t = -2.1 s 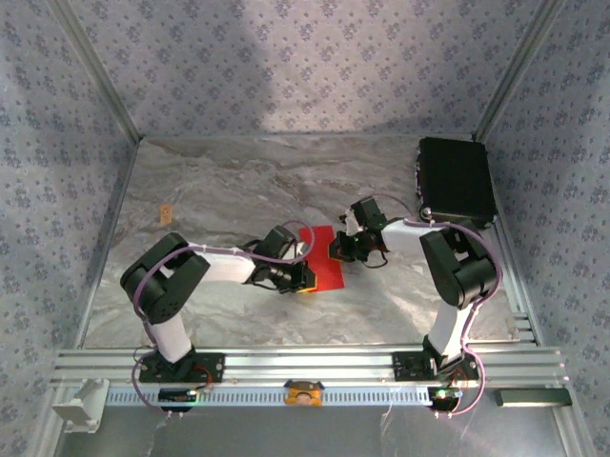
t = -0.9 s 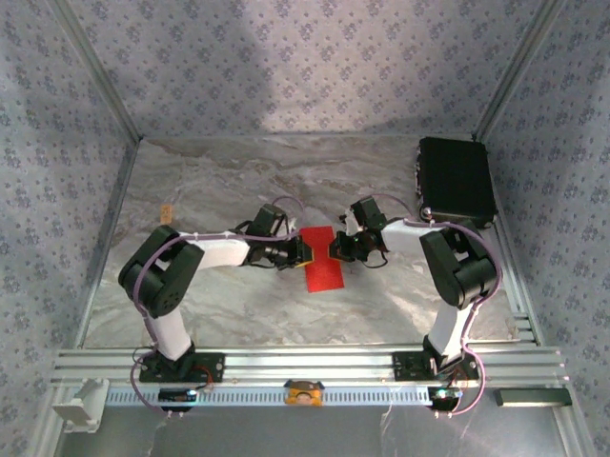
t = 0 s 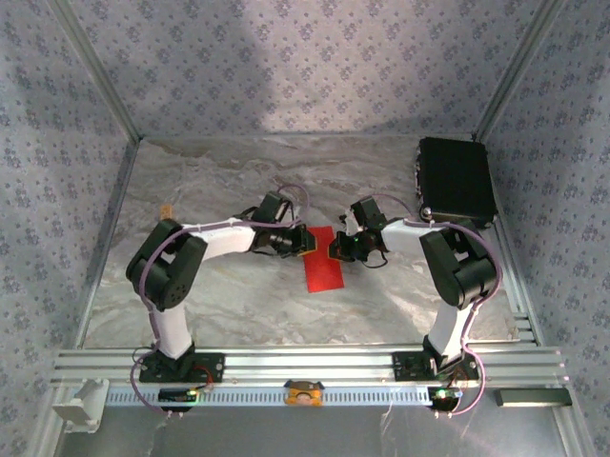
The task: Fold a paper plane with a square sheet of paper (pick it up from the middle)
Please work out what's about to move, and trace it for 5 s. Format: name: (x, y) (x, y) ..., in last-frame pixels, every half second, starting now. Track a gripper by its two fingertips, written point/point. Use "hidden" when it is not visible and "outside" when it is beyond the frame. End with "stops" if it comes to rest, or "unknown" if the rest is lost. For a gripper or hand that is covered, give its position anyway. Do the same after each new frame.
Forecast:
robot's left gripper: (314, 250)/(316, 249) (309, 256)/(311, 255) (308, 241)/(310, 239) (302, 230)/(304, 228) (296, 224)/(298, 223) (310, 227)/(313, 226) (309, 233)/(312, 232) stops
robot's right gripper: (330, 256)/(331, 256) (330, 256)/(331, 256) (330, 256)/(331, 256) (330, 256)/(331, 256) (330, 256)/(330, 257) (347, 254)/(353, 256) (342, 270)/(352, 275) (337, 281)/(347, 287) (334, 279)/(343, 285) (331, 270)/(339, 276) (331, 266)/(337, 270)

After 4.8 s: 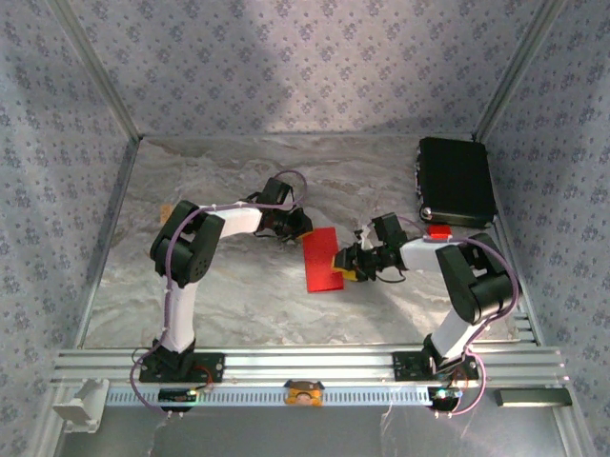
robot's left gripper: (309, 233)/(312, 232) (310, 234)/(314, 231) (310, 228)/(322, 224) (325, 260)/(336, 264) (323, 270)/(338, 283) (324, 265)/(339, 282) (327, 266)/(336, 276) (332, 272)/(332, 272) (333, 265)/(333, 265) (342, 271)/(342, 271) (338, 271)/(338, 271)
robot's right gripper: (331, 267)/(338, 273) (333, 267)/(336, 269) (336, 263)/(336, 263) (334, 258)/(336, 260) (334, 254)/(335, 255) (334, 254)/(335, 255) (335, 254)/(336, 255) (338, 250)/(340, 253) (362, 239)/(369, 247) (358, 256)/(359, 257) (348, 272)/(349, 272)

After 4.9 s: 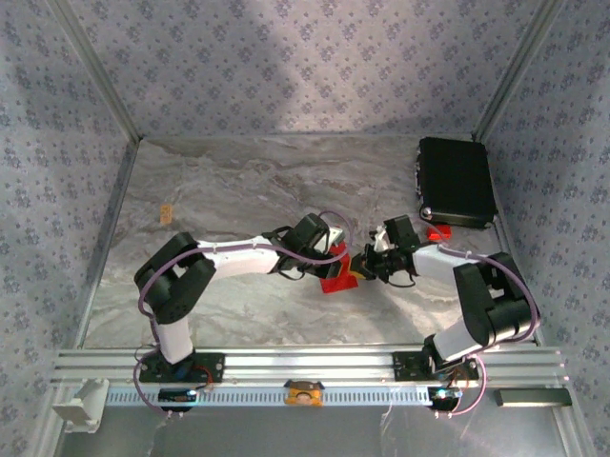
robot's left gripper: (338, 271)/(338, 271) (331, 266)/(331, 266) (325, 269)/(325, 269) stops
robot's right gripper: (348, 270)/(349, 270) (349, 275)/(349, 275) (348, 275)/(349, 275) (343, 273)/(343, 273) (343, 274)/(343, 274) (343, 274)/(343, 274) (343, 274)/(343, 274) (343, 273)/(343, 274) (343, 273)/(343, 274) (344, 268)/(344, 269) (336, 262)/(336, 262)

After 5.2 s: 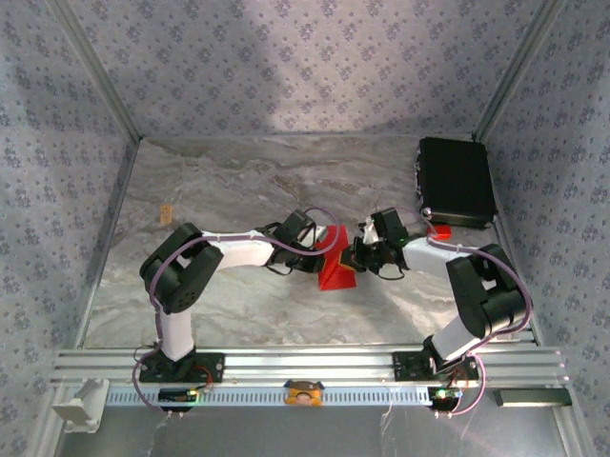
robot's right gripper: (339, 262)/(340, 262) (347, 272)/(347, 272) (347, 272)/(348, 272) (344, 265)/(345, 265) (330, 259)/(330, 259) (333, 265)/(334, 265) (339, 252)/(339, 252) (345, 256)/(345, 256) (351, 253)/(351, 253) (344, 252)/(345, 252) (337, 266)/(338, 266)

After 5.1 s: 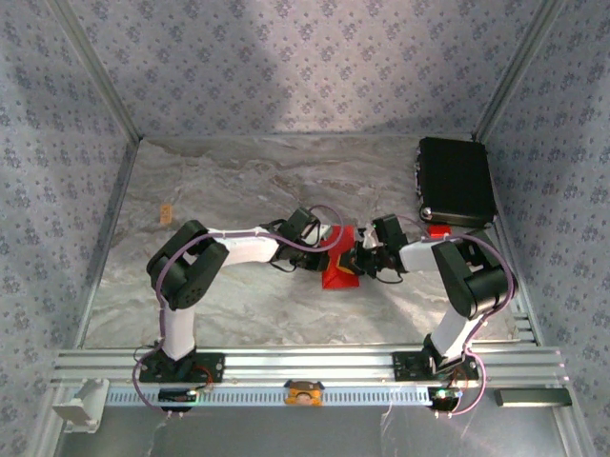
robot's left gripper: (325, 265)/(326, 265) (322, 253)/(331, 253) (339, 270)/(339, 270) (339, 275)/(340, 275) (334, 279)/(335, 279) (330, 284)/(332, 284) (319, 292)/(320, 292) (333, 271)/(334, 271) (331, 275)/(331, 275) stops
robot's right gripper: (338, 266)/(338, 266) (338, 265)/(339, 265) (339, 264)/(339, 265) (339, 264)/(339, 265) (339, 264)/(339, 265) (339, 264)/(339, 265) (339, 264)/(339, 265) (339, 264)/(339, 265) (339, 261)/(339, 261) (343, 261)/(343, 262) (356, 250)/(357, 251)

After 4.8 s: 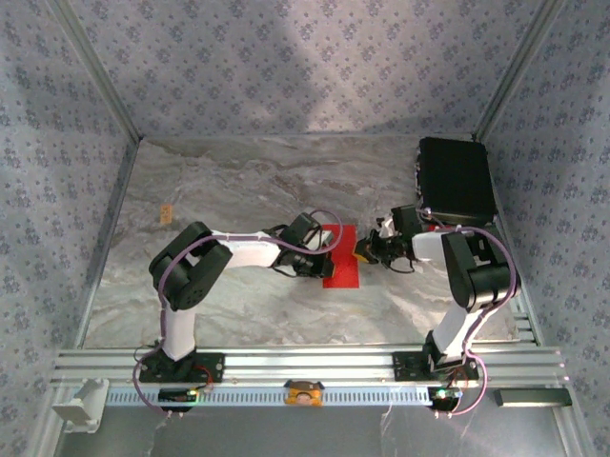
robot's left gripper: (331, 275)/(331, 275) (331, 275)/(331, 275) (329, 274)/(329, 274) (344, 265)/(344, 265) (341, 271)/(342, 271) (329, 281)/(331, 281) (319, 289)/(321, 289) (332, 265)/(335, 265) (328, 275)/(329, 275) stops

